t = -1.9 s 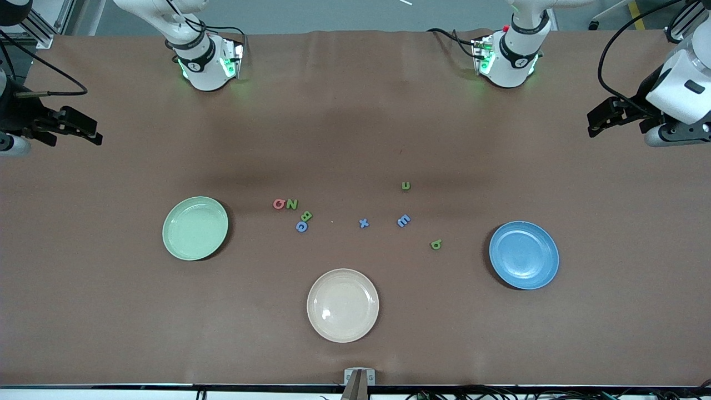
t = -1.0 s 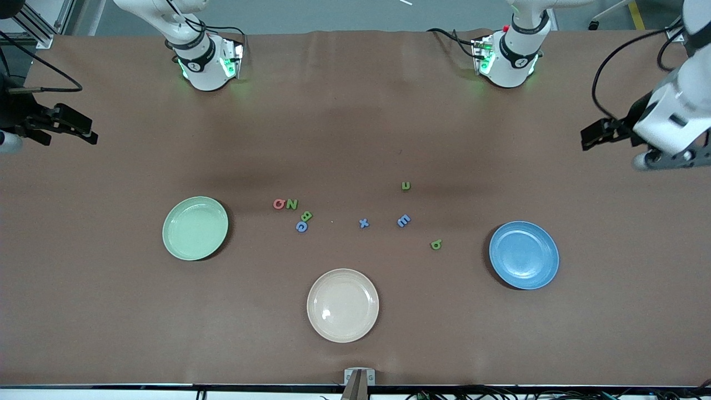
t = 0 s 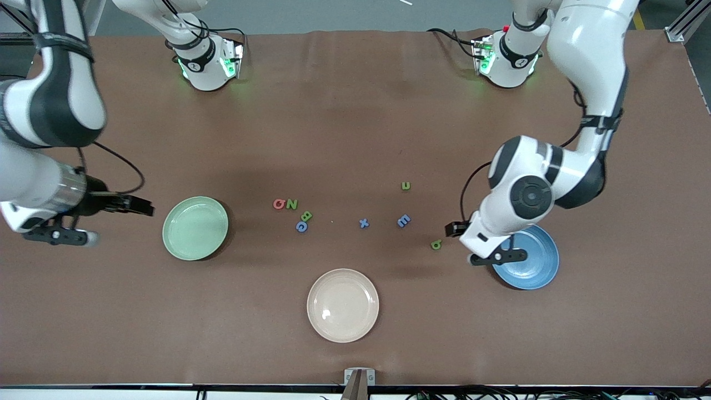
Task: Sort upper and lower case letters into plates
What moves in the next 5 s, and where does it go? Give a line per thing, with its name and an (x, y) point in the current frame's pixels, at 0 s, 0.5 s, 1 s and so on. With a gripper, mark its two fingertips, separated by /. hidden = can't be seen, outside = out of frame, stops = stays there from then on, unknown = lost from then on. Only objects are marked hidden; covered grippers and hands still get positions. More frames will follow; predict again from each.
green letter p: (437, 244) hidden hidden hidden hidden hidden hidden (531, 258) hidden hidden hidden
robot's left gripper: (455, 234)/(488, 230) (428, 247)/(454, 240) (422, 244)/(443, 237) (428, 246)/(446, 240) (431, 246)/(442, 242) (449, 255)/(459, 251) (507, 258)/(519, 256) (527, 255)/(544, 252) (495, 251)/(526, 245) (430, 230)/(455, 222) (401, 230)/(422, 216)
robot's right gripper: (116, 208)/(151, 211) (218, 225)/(247, 236) (262, 229)/(288, 240) (280, 229)/(305, 238) (291, 224)/(312, 234) (294, 226)/(309, 233) (295, 228)/(304, 232) (234, 233)/(244, 236) (199, 222)/(208, 224) (203, 215)/(212, 217) (200, 215)/(210, 217)

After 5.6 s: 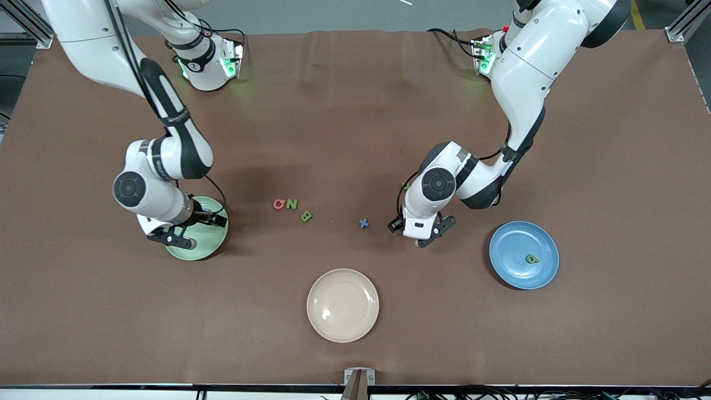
red letter Q: (279, 204) (279, 204) (279, 204) (279, 204) (279, 204) (279, 204) (279, 204) (254, 211) (187, 221) hidden hidden
robot's left gripper: (395, 227)/(412, 214) (396, 225)/(409, 216) (410, 236)/(420, 229) (474, 250)/(485, 244) (505, 252)/(517, 247) (487, 250)/(513, 239) (450, 226)/(479, 219) (413, 202)/(439, 199) (395, 187)/(413, 185) stops
robot's right gripper: (198, 218)/(224, 224) (233, 214)/(259, 223) (252, 210)/(276, 219) (259, 204)/(283, 214) (259, 203)/(283, 212) (269, 197)/(293, 207) (275, 201)/(288, 206) (256, 207)/(265, 210) (187, 218)/(198, 219) (180, 225)/(191, 226) (179, 225)/(189, 226)

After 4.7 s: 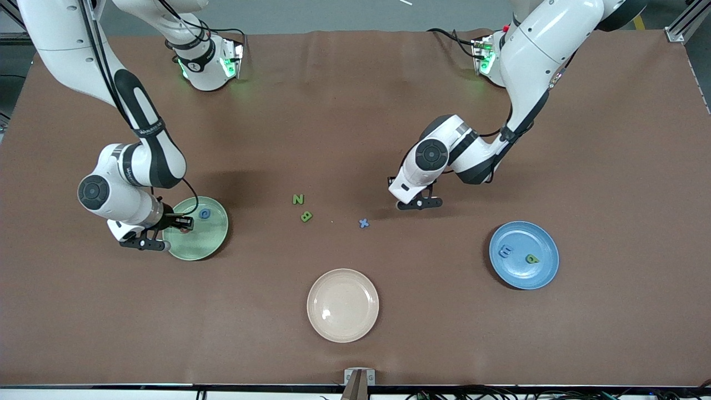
robot's left gripper: (397, 187)/(414, 186) (401, 187)/(410, 186) (404, 197)/(412, 196) (443, 234)/(451, 232) (510, 250)/(518, 249) (514, 249)/(532, 247) (454, 233)/(484, 229) (402, 217)/(431, 209) (365, 217)/(392, 207) (356, 223)/(377, 214) (354, 223)/(371, 217)
robot's right gripper: (181, 226)/(192, 227) (179, 225)/(190, 226) (190, 221)/(217, 224) (244, 212)/(271, 216) (274, 207)/(301, 208) (281, 203)/(308, 203) (288, 201)/(310, 201) (295, 201)/(305, 200) (270, 216)/(280, 215) (205, 227)/(215, 227) (203, 229)/(213, 228)

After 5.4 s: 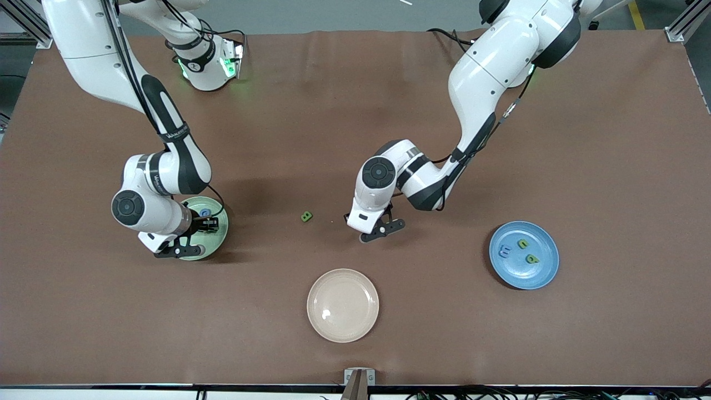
green letter B: (306, 217) (306, 217) (306, 217) hidden hidden hidden hidden (298, 219) (272, 225) (213, 236) (200, 239)
robot's left gripper: (357, 224)/(372, 218) (357, 225)/(371, 219) (364, 229)/(371, 226) (410, 247)/(418, 244) (486, 254)/(495, 253) (523, 255)/(531, 254) (517, 256)/(527, 255) (512, 257)/(530, 255) (534, 246)/(569, 242) (585, 208)/(629, 206) (596, 192)/(644, 192)
robot's right gripper: (203, 228)/(216, 227) (203, 227)/(231, 227) (261, 215)/(289, 221) (288, 216)/(308, 223) (295, 214)/(312, 222) (304, 210)/(318, 217) (303, 212)/(314, 217) (304, 212)/(311, 216) (266, 222)/(274, 224) (208, 233)/(217, 235) (187, 238)/(196, 238)

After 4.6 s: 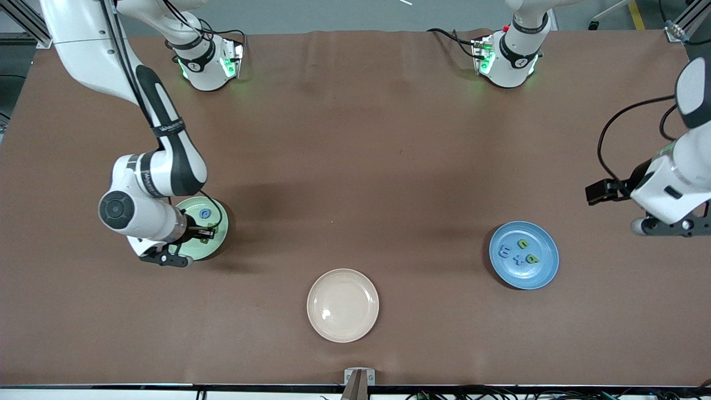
robot's left gripper: (590, 202)/(636, 201) (599, 192)/(649, 191) (610, 172)/(663, 170) (608, 150)/(659, 149) (600, 133)/(649, 131) (597, 133)/(646, 132) (590, 133)/(638, 131) (588, 133)/(636, 131) stops
robot's right gripper: (203, 234)/(211, 236) (189, 238)/(197, 238) (193, 237)/(201, 238) (182, 238)/(205, 240) (147, 232)/(179, 233) (94, 217)/(130, 217) (61, 204)/(100, 205) (57, 206)/(97, 207) (67, 206)/(107, 205) (68, 202)/(107, 201) (53, 173)/(94, 172)

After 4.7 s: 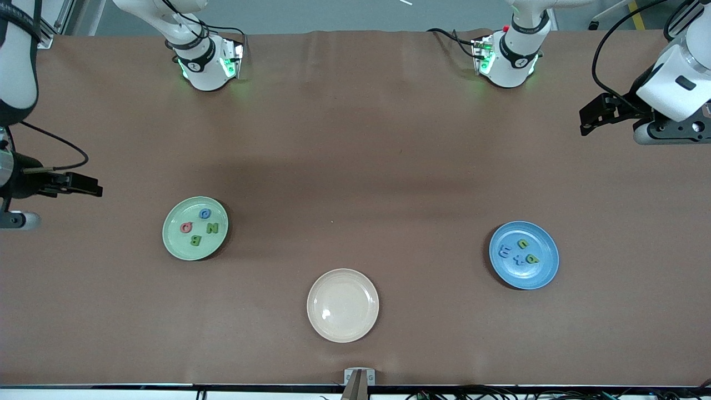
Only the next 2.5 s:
robot's right gripper: (60, 193)/(101, 192) (48, 160)/(90, 159) (45, 153)/(86, 153) (42, 152)/(84, 151) (48, 151)/(89, 149) (48, 151)/(90, 149)

